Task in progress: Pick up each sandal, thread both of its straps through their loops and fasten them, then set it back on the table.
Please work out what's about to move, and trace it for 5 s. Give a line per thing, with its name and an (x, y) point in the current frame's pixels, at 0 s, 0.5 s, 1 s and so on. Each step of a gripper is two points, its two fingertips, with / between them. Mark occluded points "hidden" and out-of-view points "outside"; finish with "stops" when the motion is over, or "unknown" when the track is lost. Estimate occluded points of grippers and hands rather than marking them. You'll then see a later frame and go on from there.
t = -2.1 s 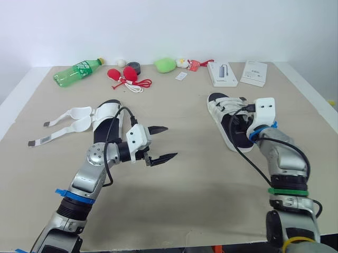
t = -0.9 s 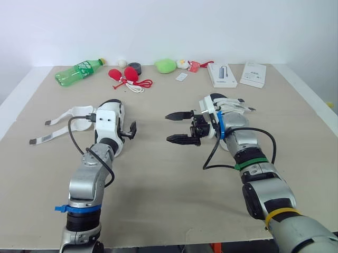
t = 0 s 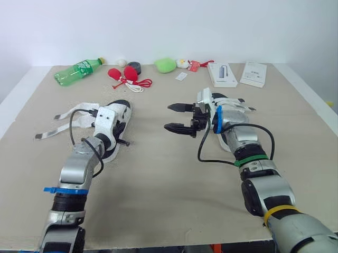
white and black strap sandal: (108, 129) (138, 150) (152, 161) stops
left gripper: (119, 125)/(125, 125) (143, 160)/(145, 162) (154, 177)/(156, 179) (149, 175)/(150, 179) (139, 168)/(138, 178) (134, 156)/(132, 166) (139, 132)/(136, 136) (153, 125)/(147, 129) (157, 116)/(151, 120) (156, 121)/(155, 123) (161, 134)/(160, 136)
right gripper: (167, 107)/(164, 126) (179, 120)/(177, 142) (186, 126)/(185, 148) (188, 133)/(188, 151) (189, 143)/(189, 156) (187, 154)/(188, 161) (181, 164)/(182, 167) (182, 162)/(183, 164) stops

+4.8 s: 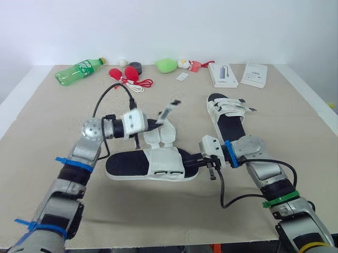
left gripper: (162, 123)/(162, 124) (158, 151)/(158, 153) (149, 138)/(147, 147) (141, 152)/(142, 163) (141, 170)/(145, 178) (145, 173)/(148, 176) (144, 172)/(145, 174) (149, 168)/(151, 170) (143, 170)/(145, 174) (143, 165)/(145, 169) (146, 159)/(146, 160)

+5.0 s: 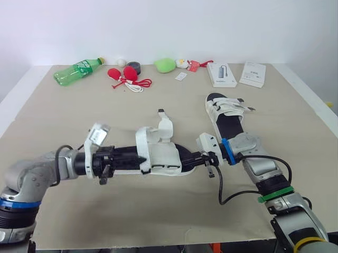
left gripper: (146, 159)/(146, 160) (152, 156)/(153, 158) (156, 154)/(157, 155) (157, 155)/(158, 157) (160, 161)/(160, 163) (162, 157)/(162, 158) (163, 161)/(164, 163) (153, 160)/(154, 168) (151, 162)/(153, 170) (160, 174)/(162, 178) (165, 186)/(166, 187)

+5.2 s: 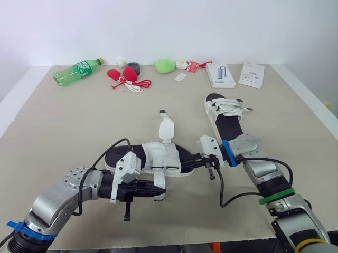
left gripper: (165, 190)/(166, 191) (160, 190)/(160, 198) (157, 181)/(151, 211) (165, 177)/(153, 197) (163, 164)/(157, 175) (161, 150)/(162, 153) (159, 145)/(160, 147) (156, 143)/(158, 145) (156, 133)/(157, 136) (157, 127)/(159, 130) (156, 139)/(158, 141)

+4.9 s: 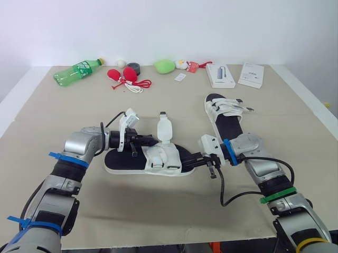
left gripper: (157, 141)/(159, 142) (153, 134)/(154, 137) (164, 120)/(161, 123) (172, 116)/(169, 119) (178, 115)/(174, 118) (173, 123)/(170, 126) (167, 131)/(166, 133) (178, 145)/(176, 147) (153, 127)/(156, 145) (149, 155)/(154, 176) (156, 177)/(160, 186)

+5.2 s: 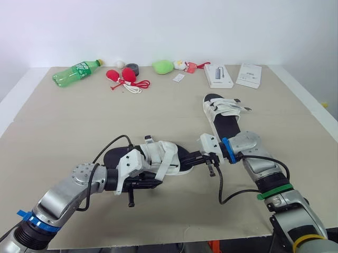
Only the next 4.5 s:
left gripper: (161, 180)/(163, 182) (169, 165)/(171, 167) (178, 150)/(179, 151) (180, 149)/(181, 151) (180, 153)/(181, 155) (180, 155)/(181, 157) (181, 154)/(182, 156) (182, 153)/(183, 155) (183, 155)/(183, 156) (183, 159)/(183, 160)

